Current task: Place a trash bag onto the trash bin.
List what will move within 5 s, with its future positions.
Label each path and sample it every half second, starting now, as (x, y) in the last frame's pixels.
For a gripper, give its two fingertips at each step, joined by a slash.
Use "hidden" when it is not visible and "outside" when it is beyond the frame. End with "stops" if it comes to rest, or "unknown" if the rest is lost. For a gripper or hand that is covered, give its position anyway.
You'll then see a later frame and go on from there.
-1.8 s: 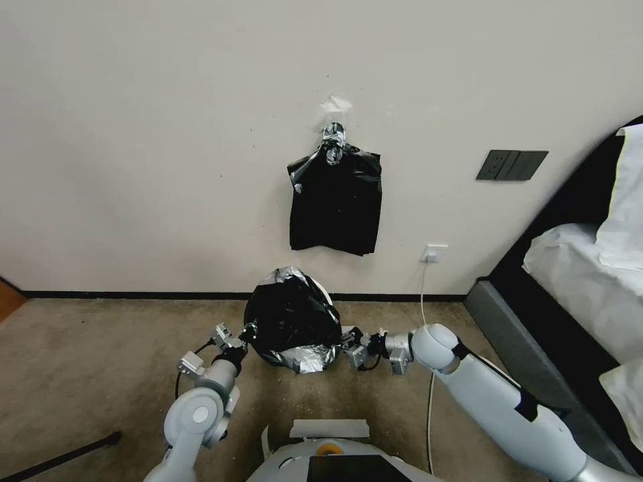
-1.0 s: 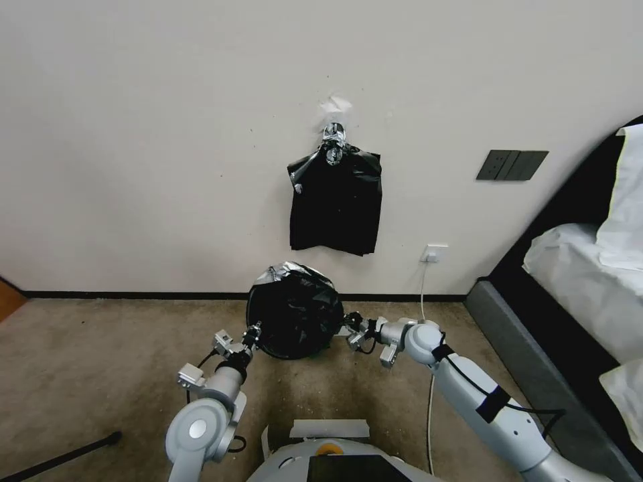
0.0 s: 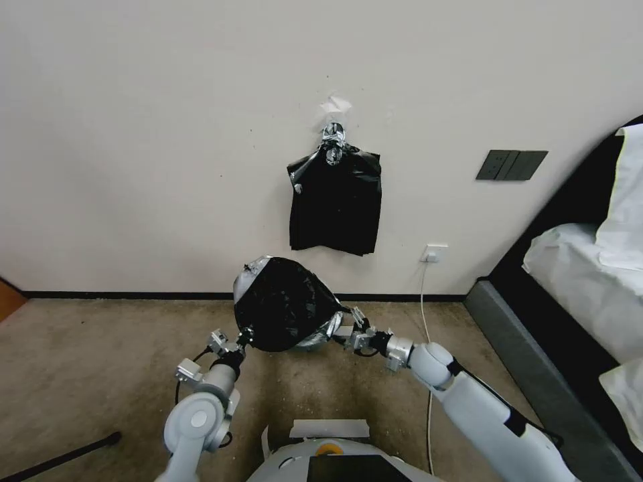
black trash bag: (286, 304) (283, 307) (294, 326) (297, 331) (298, 331) (299, 331) (300, 332) (299, 330) (298, 326) (292, 323) (284, 321)
round white trash bin: (284, 307) (284, 310) (294, 328) (298, 333) (299, 333) (299, 333) (301, 336) (300, 333) (299, 330) (293, 325) (285, 322)
robot's left gripper: (255, 321)/(255, 321) (252, 324)/(253, 324) (264, 322)/(264, 322) (265, 324)/(266, 324) (267, 325)/(267, 324) (268, 325)/(268, 325) (269, 325)/(269, 325) (269, 320)/(270, 320) (273, 313)/(274, 313) (261, 311)/(261, 311) (249, 316)/(249, 316)
robot's right gripper: (336, 308)/(329, 336) (355, 295)/(340, 325) (330, 267)/(313, 302) (307, 271)/(299, 301) (306, 282)/(302, 304) (303, 287)/(301, 296) (301, 289)/(301, 289) (305, 278)/(305, 278) (303, 270)/(303, 271) (312, 256)/(311, 264) (312, 271)/(299, 284)

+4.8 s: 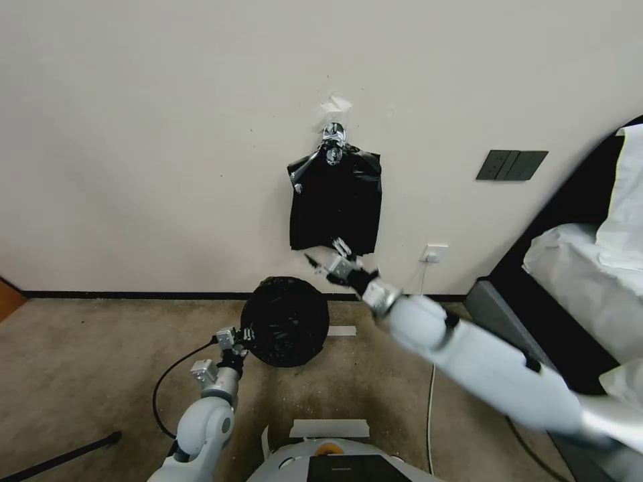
black trash bag: (284, 321) (284, 319) (289, 322) (295, 324) (291, 325) (295, 338) (307, 359) (314, 367) (324, 364) stops
round white trash bin: (285, 322) (284, 320) (289, 324) (295, 327) (292, 327) (296, 341) (308, 364) (316, 372) (325, 369) stops
robot's left gripper: (252, 317)/(252, 317) (249, 315)/(249, 315) (255, 317)/(255, 317) (263, 318)/(263, 318) (258, 323)/(258, 323) (273, 352)/(273, 351) (280, 374)/(280, 374) (270, 369)/(285, 364) (260, 353)/(288, 345) (246, 320)/(275, 316) (236, 317)/(265, 317)
robot's right gripper: (319, 237)/(304, 257) (294, 305)/(291, 307) (286, 314)/(286, 314) (294, 320)/(294, 320) (289, 316)/(289, 317) (310, 285)/(305, 288) (328, 293)/(304, 306) (326, 300)/(294, 321) (323, 304)/(292, 325) (364, 298)/(332, 310) (393, 305)/(361, 312)

